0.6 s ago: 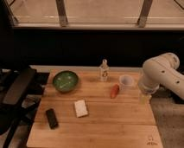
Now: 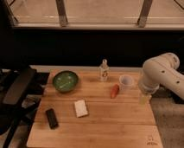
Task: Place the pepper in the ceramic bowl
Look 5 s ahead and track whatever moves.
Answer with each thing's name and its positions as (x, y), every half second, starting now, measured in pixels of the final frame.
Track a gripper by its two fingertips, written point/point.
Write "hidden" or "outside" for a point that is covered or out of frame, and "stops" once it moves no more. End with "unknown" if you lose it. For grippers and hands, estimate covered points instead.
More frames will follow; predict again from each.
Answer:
robot's right gripper: (141, 104)/(137, 87) (141, 104)/(137, 87) (141, 104)/(137, 87) (137, 102)/(132, 85) (131, 99)/(126, 83) (128, 96)/(121, 81) (124, 95)/(118, 81) (121, 94)/(113, 81) (119, 94)/(111, 81) (119, 94)/(111, 82) (118, 94)/(109, 83)

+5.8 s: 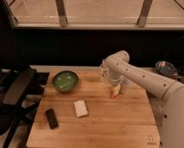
red pepper: (115, 91) (115, 91) (115, 91) (115, 91) (115, 91) (115, 91) (115, 91) (115, 91) (114, 92) (111, 90) (106, 88)
robot's right gripper: (115, 95)/(106, 84) (114, 94)/(105, 83) (116, 92)/(107, 82) (117, 93)/(107, 84) (117, 94)/(107, 85) (115, 95)/(106, 85) (118, 98)/(109, 88) (117, 98)/(109, 89) (116, 98)/(109, 89) (115, 98)/(108, 89) (113, 96)/(109, 91)

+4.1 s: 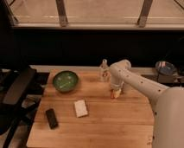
red pepper: (114, 92) (110, 90) (106, 88) (101, 86) (97, 84) (92, 82) (88, 80) (84, 78) (79, 76) (75, 75) (74, 74)
robot's right gripper: (116, 98)/(108, 89) (114, 97)/(108, 90) (113, 95)/(109, 91) (107, 90)/(106, 89) (103, 87)/(103, 87) (98, 84)/(97, 83) (91, 81)/(90, 80) (85, 79)/(84, 79) (80, 78)/(79, 77) (76, 78)/(75, 78) (75, 78)/(74, 77)

